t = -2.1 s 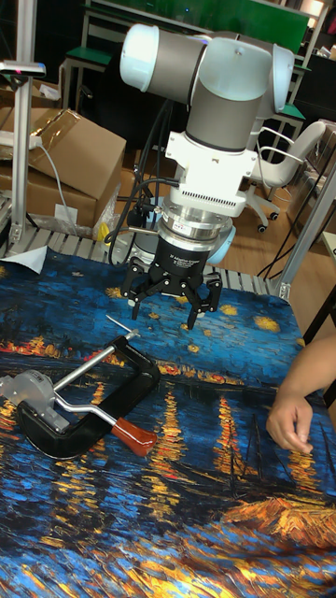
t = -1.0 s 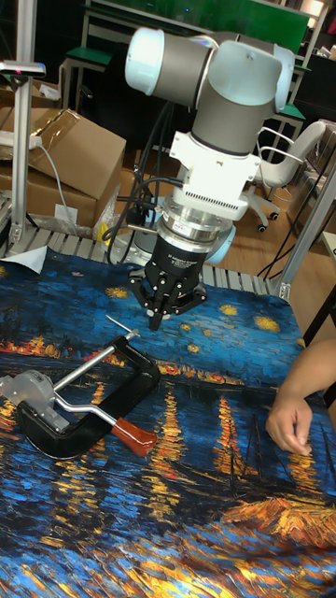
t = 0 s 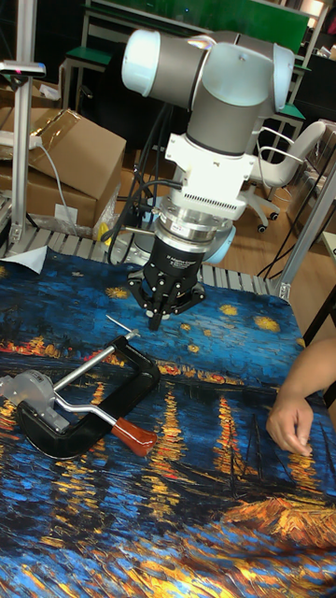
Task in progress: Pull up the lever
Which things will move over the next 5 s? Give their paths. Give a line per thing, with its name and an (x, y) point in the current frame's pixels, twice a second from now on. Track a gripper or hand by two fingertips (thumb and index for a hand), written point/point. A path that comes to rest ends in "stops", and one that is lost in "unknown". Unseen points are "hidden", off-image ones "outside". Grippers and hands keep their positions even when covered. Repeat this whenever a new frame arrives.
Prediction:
black two-finger gripper: (152, 329)/(156, 331) (151, 331)/(155, 332) (154, 334)/(159, 335) (156, 336)/(165, 337) (150, 345)/(165, 344) (143, 361)/(164, 357) (136, 387)/(159, 380) (134, 397)/(156, 388) (133, 408)/(153, 397) (133, 427)/(151, 414) (130, 438)/(148, 424)

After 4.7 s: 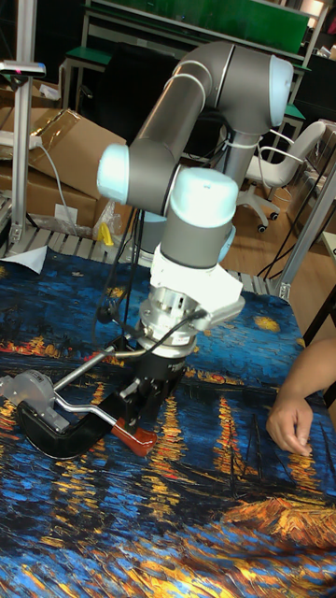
metal lever with red handle: (76, 411) (76, 411) (76, 411) (76, 411) (76, 411) (75, 412) (73, 408) (68, 401) (64, 395) (62, 386) (62, 377)
black C-clamp: (89, 399) (89, 399) (89, 399) (89, 399) (89, 399) (89, 399) (87, 397) (85, 394) (83, 391) (81, 386) (81, 381)
black two-finger gripper: (131, 435)/(149, 421) (130, 440)/(147, 425) (128, 445)/(145, 429) (128, 450)/(144, 433) (128, 453)/(142, 435) (128, 456)/(140, 436) (125, 452)/(137, 432) (120, 444)/(132, 425) (115, 436)/(126, 417) (110, 423)/(121, 403) (107, 405)/(118, 387)
human hand: (303, 445)/(309, 454) (303, 445)/(309, 454) (303, 445)/(309, 454) (303, 445)/(309, 454) (303, 445)/(309, 454) (303, 445)/(309, 454) (303, 445)/(309, 454) (303, 445)/(309, 454) (303, 445)/(309, 454) (292, 440)/(296, 448) (233, 417)/(231, 419)

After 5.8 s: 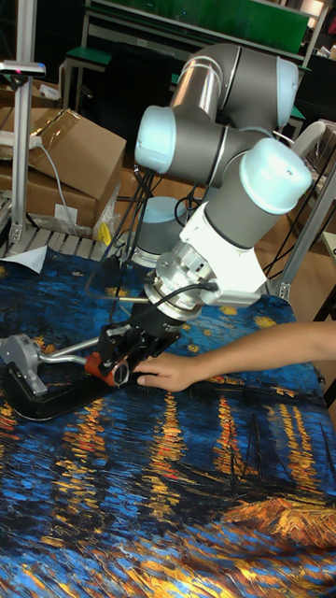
metal lever with red handle: (62, 364) (62, 361) (62, 358) (62, 355) (64, 354) stops
black C-clamp: (80, 374) (80, 372) (82, 369) (83, 365) stops
black two-finger gripper: (101, 377)/(113, 362) (101, 368)/(113, 357) (101, 364)/(112, 354) (101, 360)/(111, 352) (102, 354)/(109, 349) (102, 348)/(107, 345) (105, 336)/(109, 334) (137, 339)/(141, 339) (170, 343)/(174, 343) (171, 350)/(175, 351) (162, 361)/(167, 361)
human hand: (139, 380)/(128, 372) (138, 380)/(125, 372) (138, 378)/(124, 371) (138, 375)/(123, 368) (139, 374)/(124, 367) stops

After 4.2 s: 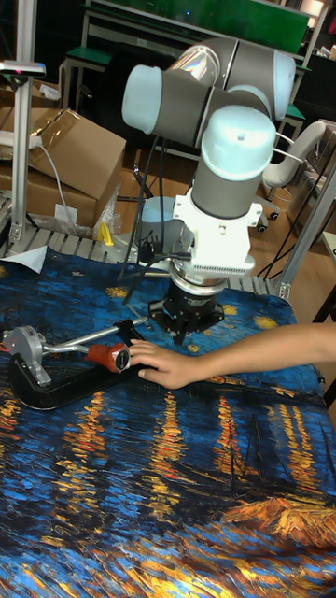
metal lever with red handle: (65, 354) (65, 354) (65, 354) (65, 354) (65, 354) (65, 354) (64, 354) (65, 354) (66, 354) (70, 354) (74, 354)
black C-clamp: (85, 365) (85, 365) (85, 365) (85, 365) (85, 365) (85, 365) (85, 365) (86, 365) (87, 365) (89, 365) (93, 365)
black two-finger gripper: (176, 344)/(181, 344) (168, 354)/(172, 355) (159, 365)/(163, 366) (152, 372)/(157, 372) (146, 375)/(150, 375) (138, 376)/(142, 375) (130, 374)/(134, 373) (147, 380)/(151, 379) (163, 386)/(167, 385) (153, 386)/(160, 378) (141, 386)/(151, 369)
human hand: (139, 373)/(125, 366) (139, 373)/(125, 366) (139, 373)/(125, 366) (139, 373)/(125, 366) (139, 373)/(125, 366) (139, 374)/(125, 366) (138, 375)/(125, 367) (139, 375)/(125, 367) (140, 375)/(126, 366) (141, 377)/(128, 366) (142, 381)/(131, 365)

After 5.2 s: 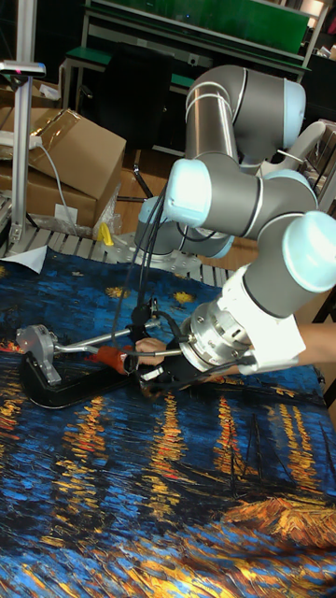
metal lever with red handle: (76, 354) (76, 354) (76, 354) (75, 352) (74, 349) (73, 345) (71, 336) (69, 327) (66, 322) (63, 316) (61, 311)
black two-finger gripper: (136, 386)/(147, 366) (127, 382)/(139, 361) (119, 378)/(131, 356) (116, 368)/(127, 348) (113, 357)/(122, 339) (111, 345)/(119, 329) (107, 328)/(114, 313) (104, 310)/(110, 297) (97, 298)/(103, 285) (90, 285)/(96, 274) (84, 274)/(91, 263)
human hand: (143, 382)/(132, 365) (140, 381)/(130, 364) (138, 380)/(129, 363) (137, 380)/(128, 362) (136, 380)/(126, 361) (136, 379)/(125, 360) (136, 378)/(124, 359) (136, 377)/(123, 357) (136, 379)/(123, 359) (136, 381)/(123, 360) (136, 382)/(123, 360)

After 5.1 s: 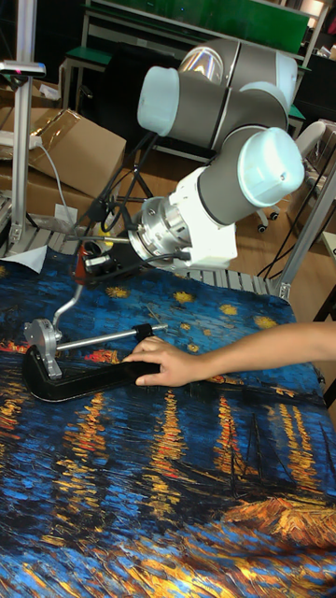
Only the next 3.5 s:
black two-finger gripper: (83, 272)/(91, 261) (81, 271)/(88, 260) (80, 272)/(87, 261) (82, 275)/(89, 265) (85, 278)/(90, 269) (103, 294)/(108, 288) (146, 332)/(151, 329) (189, 370)/(194, 370)
human hand: (136, 382)/(123, 360) (136, 382)/(123, 360) (136, 382)/(123, 360) (136, 382)/(123, 360) (136, 382)/(123, 360) (146, 384)/(131, 364) (170, 391)/(150, 373) (194, 398)/(169, 382)

